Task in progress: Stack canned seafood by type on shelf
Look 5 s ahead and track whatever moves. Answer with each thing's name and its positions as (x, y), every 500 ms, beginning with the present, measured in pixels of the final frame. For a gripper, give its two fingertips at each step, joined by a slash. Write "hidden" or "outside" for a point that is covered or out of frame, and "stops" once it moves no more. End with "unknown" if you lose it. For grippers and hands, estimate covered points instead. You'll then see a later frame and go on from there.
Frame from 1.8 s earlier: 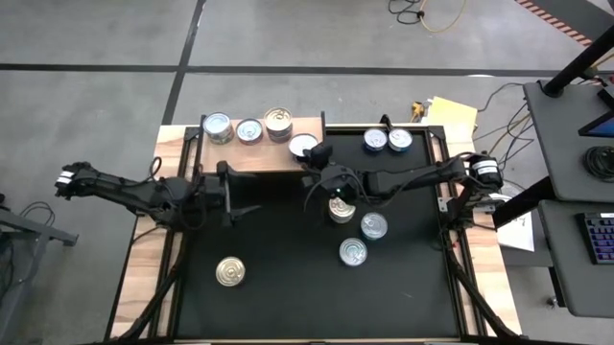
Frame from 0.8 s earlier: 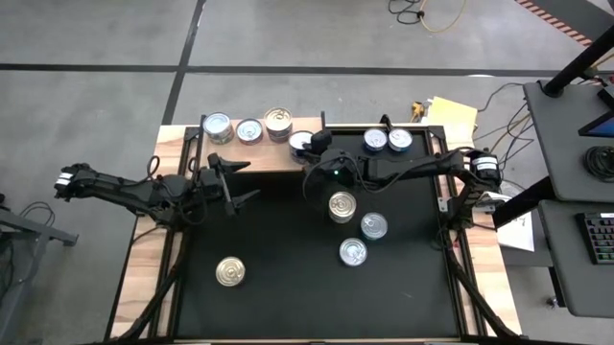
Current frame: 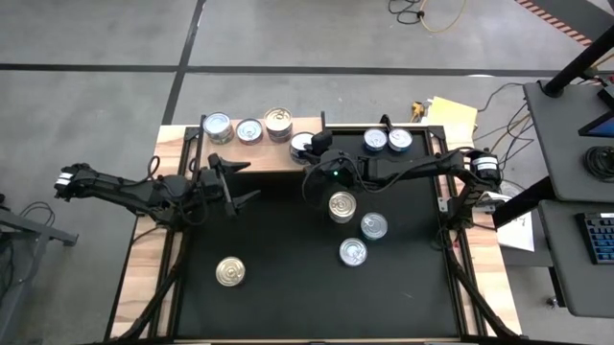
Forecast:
left gripper: (251, 164)/(260, 191) (251, 164)/(261, 191) (251, 164)/(261, 191) (251, 164)/(261, 192) (251, 164)/(261, 192) (252, 165)/(261, 192) (255, 168)/(263, 193) (262, 172)/(271, 198) (272, 177)/(281, 203) (288, 183)/(297, 210) (293, 189)/(301, 217)
right gripper: (304, 146)/(302, 155) (304, 146)/(302, 156) (304, 147)/(303, 158) (306, 141)/(304, 158) (308, 137)/(306, 159) (313, 141)/(309, 167) (324, 162)/(313, 193) (326, 161)/(312, 192) (329, 165)/(315, 195) (337, 189)/(330, 212) (342, 193)/(335, 218)

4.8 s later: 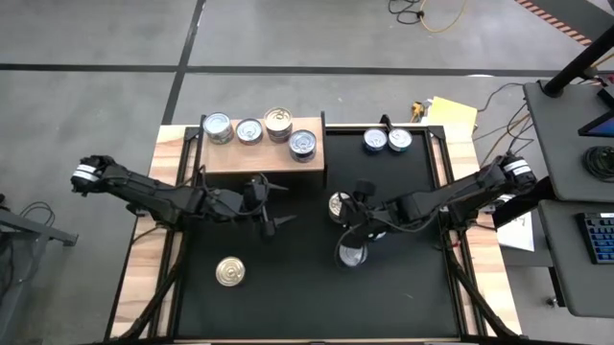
left gripper: (289, 189)/(296, 216) (299, 190)/(307, 219) (301, 187)/(310, 216) (301, 183)/(311, 212) (291, 188)/(298, 217) (281, 193)/(285, 223) (273, 196)/(276, 228) (270, 198)/(272, 234) (267, 200)/(269, 239) (263, 198)/(265, 239) (256, 205)/(261, 239)
right gripper: (340, 195)/(335, 219) (345, 191)/(336, 217) (347, 185)/(335, 215) (347, 178)/(332, 213) (348, 184)/(339, 216) (349, 190)/(346, 219) (353, 197)/(354, 224) (363, 207)/(363, 231) (372, 217)/(372, 239) (382, 230)/(379, 245) (380, 231)/(376, 244)

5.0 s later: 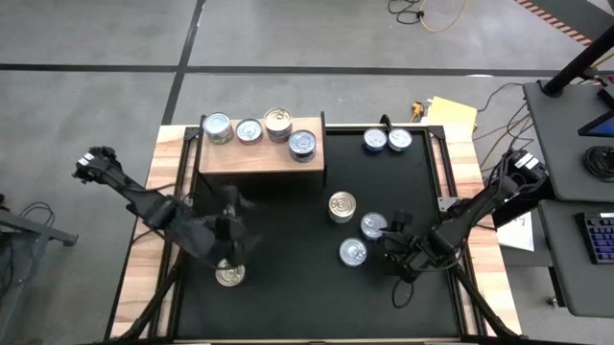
teal can with silver lid: (373, 227) (373, 227) (373, 227) (372, 226) (371, 226) (370, 239) (370, 252) (371, 259) (372, 257) (375, 258) (380, 258)
left gripper: (256, 205)/(261, 239) (269, 206)/(272, 240) (272, 208)/(275, 241) (274, 211)/(279, 241) (277, 213)/(282, 242) (277, 213)/(282, 242) (277, 213)/(283, 242) (281, 217)/(286, 246) (291, 226)/(296, 255) (311, 239)/(313, 267) (335, 251)/(332, 277)
right gripper: (380, 231)/(376, 244) (379, 230)/(375, 243) (377, 231)/(374, 243) (376, 231)/(373, 242) (374, 232)/(371, 241) (373, 242)/(370, 251) (372, 253)/(369, 261) (373, 259)/(370, 266) (375, 258)/(372, 265) (379, 258)/(375, 265) (385, 258)/(380, 267)

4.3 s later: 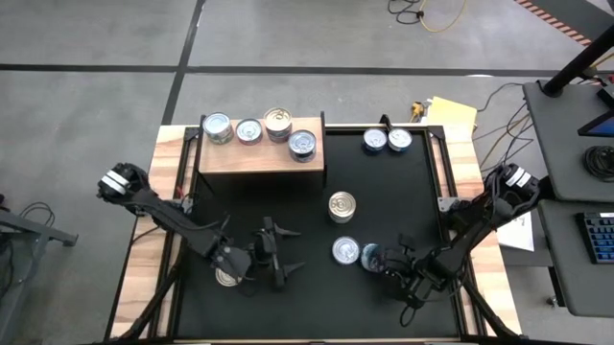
teal can with silver lid: (373, 258) (378, 258) (383, 259) (383, 258) (383, 258) (383, 258) (384, 256) (384, 255) (383, 253) (361, 242) (314, 234)
left gripper: (301, 234)/(305, 264) (326, 246)/(324, 273) (350, 258)/(343, 283) (359, 259)/(357, 285) (369, 256)/(370, 280) (379, 253)/(382, 272) (380, 257)/(384, 264) (380, 257)/(384, 263) (378, 255)/(382, 260) (357, 244)/(360, 250) (308, 235)/(311, 240)
right gripper: (377, 258)/(373, 265) (383, 258)/(378, 266) (389, 258)/(383, 267) (389, 257)/(383, 266) (389, 257)/(383, 266) (389, 257)/(383, 266) (390, 256)/(384, 265) (393, 255)/(384, 268) (398, 263)/(385, 276) (395, 280)/(385, 292) (369, 268)/(370, 286)

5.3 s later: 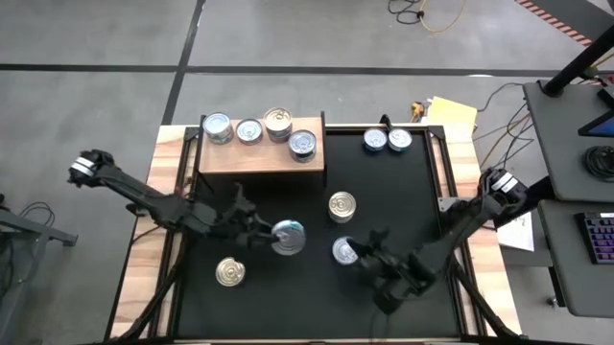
teal can with silver lid: (288, 238) (281, 232) (276, 227) (278, 222) (280, 218) (282, 207) (281, 194) (273, 177) (270, 168) (270, 164) (271, 160)
left gripper: (280, 238)/(280, 241) (273, 231)/(273, 235) (267, 224)/(268, 228) (269, 220)/(270, 224) (270, 215)/(270, 221) (264, 204)/(263, 217) (253, 191)/(253, 208) (234, 177)/(239, 194) (224, 169)/(231, 187) (221, 166)/(227, 185) (218, 164)/(223, 182)
right gripper: (347, 241)/(356, 267) (327, 242)/(335, 259) (310, 240)/(316, 250) (302, 228)/(307, 237) (286, 218)/(289, 224) (286, 209)/(289, 216) (282, 195)/(285, 204) (274, 176)/(277, 186) (270, 165)/(273, 177) (270, 162)/(272, 173) (270, 158)/(272, 169)

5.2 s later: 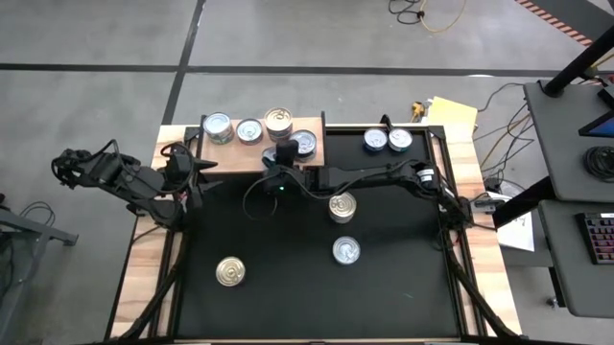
left gripper: (218, 164)/(223, 182) (218, 164)/(223, 182) (224, 169)/(229, 187) (230, 172)/(235, 191) (233, 176)/(238, 193) (242, 180)/(246, 200) (254, 178)/(258, 196) (265, 175)/(270, 189) (274, 172)/(280, 183) (273, 169)/(278, 179) (273, 167)/(279, 177)
right gripper: (273, 157)/(275, 168) (272, 159)/(277, 169) (268, 156)/(282, 164) (267, 151)/(287, 160) (267, 151)/(288, 160) (275, 157)/(293, 169) (299, 160)/(309, 176) (326, 162)/(328, 181) (347, 164)/(342, 186) stops

